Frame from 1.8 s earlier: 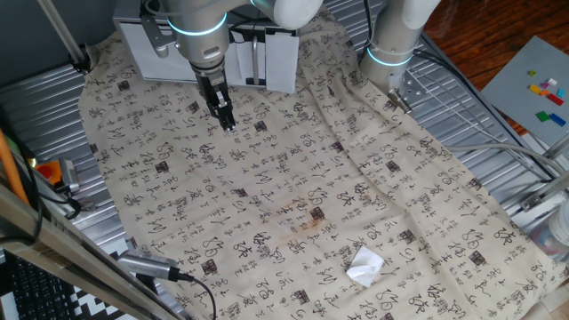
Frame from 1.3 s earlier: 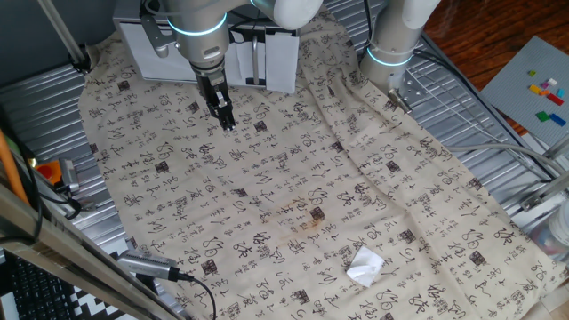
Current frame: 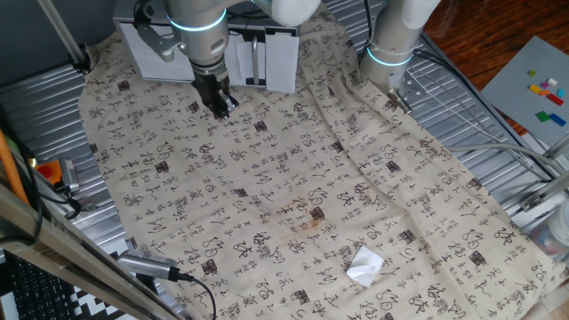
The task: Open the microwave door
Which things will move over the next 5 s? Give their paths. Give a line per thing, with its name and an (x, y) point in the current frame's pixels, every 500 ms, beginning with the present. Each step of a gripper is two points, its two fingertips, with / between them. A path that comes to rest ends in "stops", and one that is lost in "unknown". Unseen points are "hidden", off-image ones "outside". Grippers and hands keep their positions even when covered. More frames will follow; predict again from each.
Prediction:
gripper: (223, 122)/(218, 117) (221, 121)/(221, 121) (219, 114)/(219, 114) (221, 95)/(221, 95) (226, 84)/(226, 84) (231, 77)/(231, 77) (230, 78)/(230, 78) (230, 78)/(230, 78) (230, 78)/(230, 78) (230, 78)/(230, 78) (242, 72)/(237, 70)

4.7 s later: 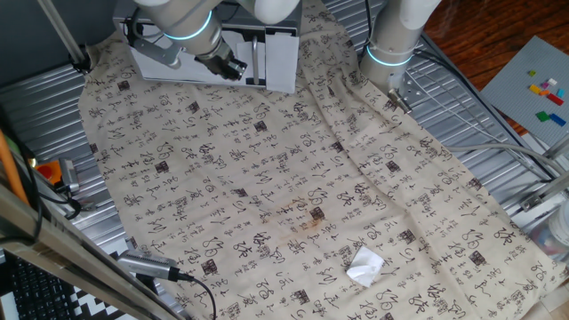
gripper: (232, 77)/(232, 77) (248, 69)/(241, 66) (253, 64)/(246, 62) (254, 60)/(247, 58) stops

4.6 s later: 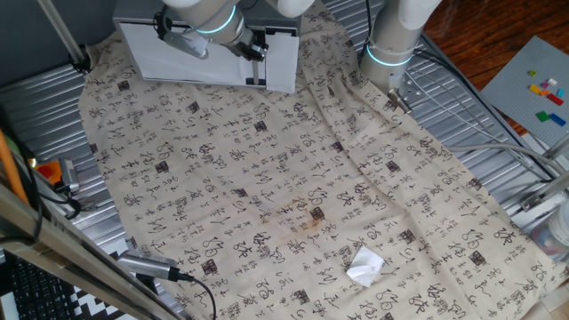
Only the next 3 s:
white microwave door: (196, 53) (195, 55) (193, 57) (188, 61) stops
gripper: (254, 58)/(251, 57) (253, 60)/(249, 58) (250, 67)/(246, 65) (238, 77)/(235, 75) (235, 80)/(228, 76) (230, 86)/(211, 75) (228, 88)/(206, 74)

